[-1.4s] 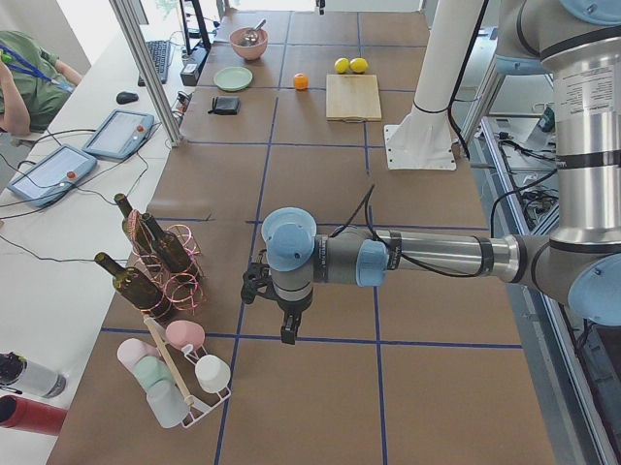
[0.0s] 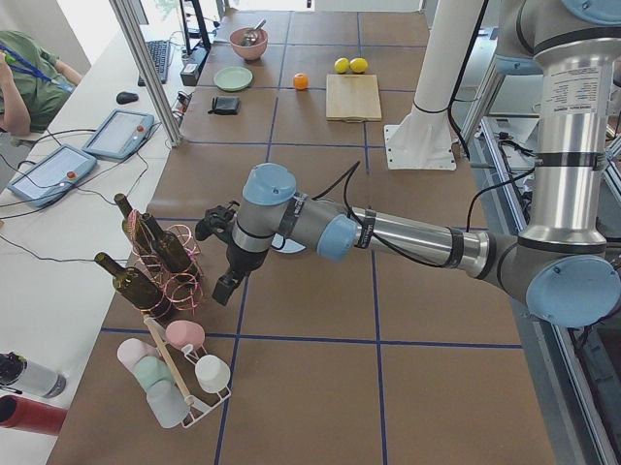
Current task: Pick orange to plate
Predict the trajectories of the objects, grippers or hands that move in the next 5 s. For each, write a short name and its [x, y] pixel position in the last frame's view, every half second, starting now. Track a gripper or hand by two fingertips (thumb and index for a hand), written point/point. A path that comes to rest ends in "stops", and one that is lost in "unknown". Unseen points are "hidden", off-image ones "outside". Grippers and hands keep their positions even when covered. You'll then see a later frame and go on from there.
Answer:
light blue plate: [288, 231] [288, 231] [288, 231] [288, 231] [288, 231] [288, 231] [282, 208] [274, 180] [268, 153] [281, 146] [288, 141]
robot's left gripper: [221, 301]/[243, 275] [207, 269]/[234, 249] [253, 253]/[270, 230] [278, 251]/[283, 228] [285, 258]/[286, 243] [287, 260]/[288, 245] [287, 250]/[287, 249] [278, 220]/[279, 219] [271, 168]/[271, 168] [286, 154]/[286, 153] [292, 157]/[291, 154]

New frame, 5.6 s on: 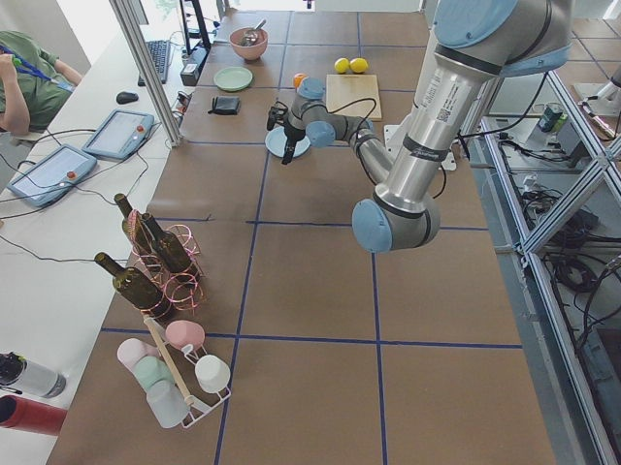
orange: [301, 81] [301, 81] [301, 81] [301, 81] [301, 81] [301, 81] [301, 81] [301, 81] [301, 81] [297, 89] [290, 104]
person's hand: [14, 59]/[11, 55] [16, 65]/[15, 64] [18, 71]/[19, 73] [17, 70]/[18, 72] [14, 64]/[12, 63] [11, 59]/[8, 54] [16, 59]/[13, 54] stops
robot's left gripper: [283, 164]/[287, 147] [242, 203]/[258, 187] [219, 290]/[241, 267] [264, 348]/[280, 316] [280, 351]/[291, 316] [278, 347]/[289, 312] stops
robot's right gripper: [310, 11]/[306, 3] [309, 10]/[304, 3] [307, 10]/[302, 3] [307, 14]/[301, 8] [300, 24]/[294, 18] [299, 55]/[294, 46] [305, 77]/[300, 67] [307, 84]/[303, 73] [306, 89]/[302, 77] [304, 91]/[300, 81] [296, 98]/[293, 89]

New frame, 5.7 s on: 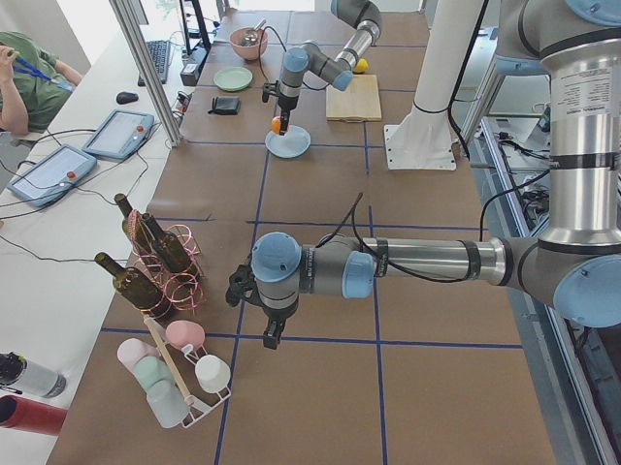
orange: [279, 125] [283, 133] [286, 139] stops
person's hand: [18, 54]/[15, 49] [19, 57]/[16, 52] [19, 59]/[16, 54] [19, 58]/[16, 54] [21, 59]/[19, 54] [25, 60]/[25, 56] [26, 61]/[25, 57] [27, 62]/[26, 58] [30, 63]/[29, 59] stops
robot's left gripper: [276, 340]/[288, 306] [276, 340]/[288, 305] [276, 340]/[288, 305] [276, 341]/[288, 306] [280, 342]/[291, 307] [281, 338]/[292, 304] [282, 334]/[293, 300] [284, 337]/[294, 303] [289, 340]/[299, 305] stops
robot's right gripper: [282, 136]/[283, 125] [287, 148]/[288, 136] [285, 146]/[286, 131] [270, 110]/[270, 97] [269, 52]/[264, 41] [283, 17]/[275, 7] [305, 3]/outside [314, 3]/outside [315, 5]/outside stops

